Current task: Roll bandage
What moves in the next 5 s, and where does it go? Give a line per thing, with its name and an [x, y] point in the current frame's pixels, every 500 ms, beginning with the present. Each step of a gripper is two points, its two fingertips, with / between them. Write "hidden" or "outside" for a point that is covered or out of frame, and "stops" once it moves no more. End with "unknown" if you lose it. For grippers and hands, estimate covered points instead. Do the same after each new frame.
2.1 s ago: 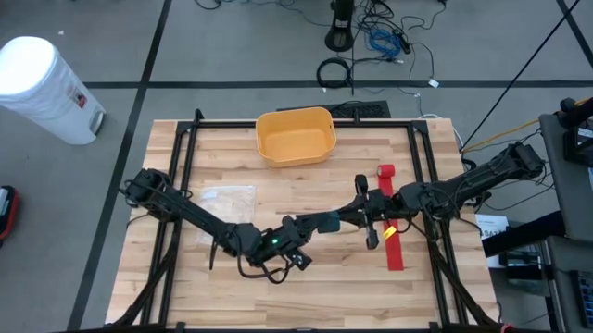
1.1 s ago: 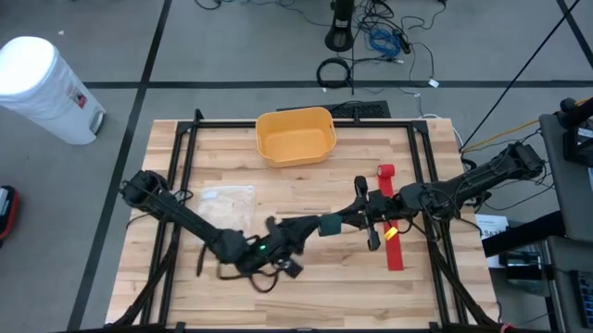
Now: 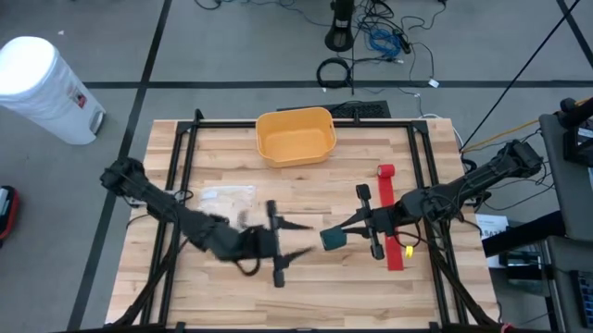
robot's left gripper: [315, 231]/[317, 251] [317, 220]/[319, 245] [324, 209]/[324, 229] [324, 218]/[324, 239] [325, 218]/[324, 239] [326, 225]/[324, 247] [328, 227]/[326, 249] [328, 228]/[326, 245] [328, 227]/[326, 241] [328, 226]/[328, 238] [327, 235]/[327, 238]

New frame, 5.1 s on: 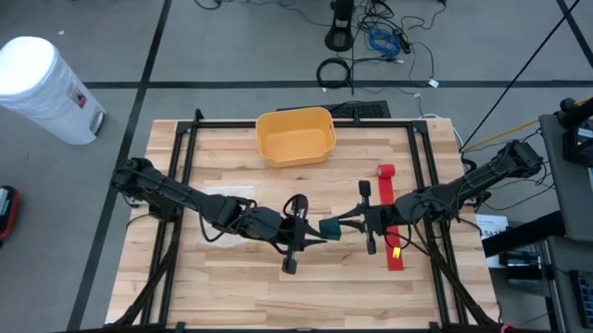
robot's left gripper: [327, 239]/[327, 241] [325, 246]/[324, 249] [322, 217]/[325, 235] [329, 222]/[328, 240] [326, 247]/[321, 265] [326, 254]/[320, 271] [329, 246]/[327, 260] [330, 243]/[328, 252] [330, 237]/[329, 245] [330, 238]/[330, 244] [333, 240]/[333, 241]

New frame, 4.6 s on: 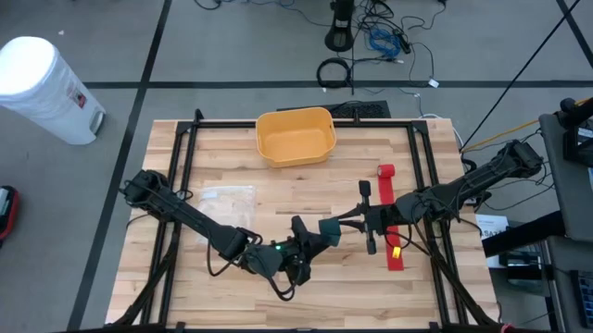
robot's left gripper: [330, 239]/[330, 243] [332, 235]/[332, 235] [333, 220]/[333, 220] [330, 215]/[331, 216] [329, 212]/[329, 214] [318, 194]/[320, 200] [321, 217]/[325, 225] [332, 263]/[331, 274] [331, 218]/[335, 243] [331, 219]/[333, 244] [331, 224]/[333, 249]

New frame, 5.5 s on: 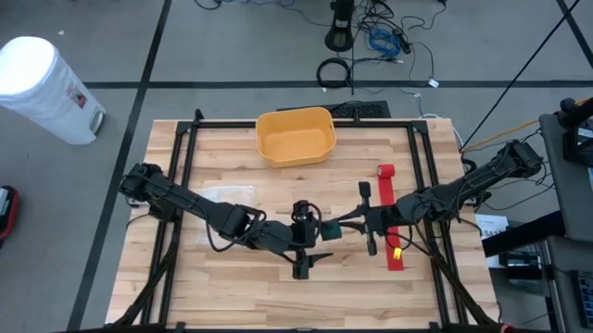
robot's left gripper: [332, 230]/[332, 255] [332, 232]/[332, 258] [327, 238]/[325, 259] [337, 245]/[334, 257] [334, 240]/[333, 246] [332, 238]/[331, 240] [332, 239]/[332, 240] [331, 224]/[331, 225] [330, 220]/[330, 223] [329, 213]/[330, 218] [329, 213]/[331, 220]

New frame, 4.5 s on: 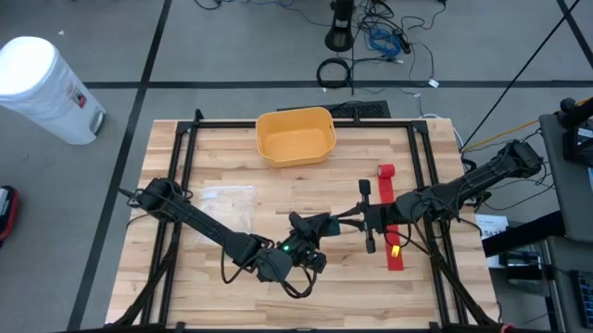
robot's left gripper: [329, 213]/[330, 218] [329, 213]/[331, 220] [330, 209]/[331, 216] [324, 204]/[325, 211] [337, 226]/[338, 234] [338, 214]/[339, 224] [331, 202]/[335, 212] [335, 214]/[337, 225] [336, 215]/[338, 227] [337, 213]/[339, 224] [335, 208]/[337, 220]

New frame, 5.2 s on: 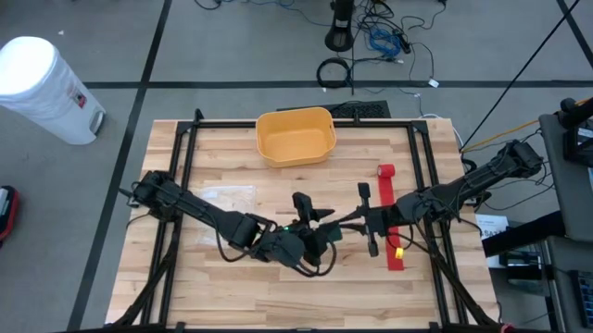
robot's left gripper: [334, 209]/[336, 221] [336, 210]/[338, 222] [336, 212]/[337, 225] [333, 205]/[335, 217] [321, 199]/[324, 211] [319, 221]/[321, 234] [321, 214]/[323, 228] [320, 202]/[324, 214] [334, 215]/[336, 229] [332, 202]/[334, 215] [337, 213]/[339, 226]

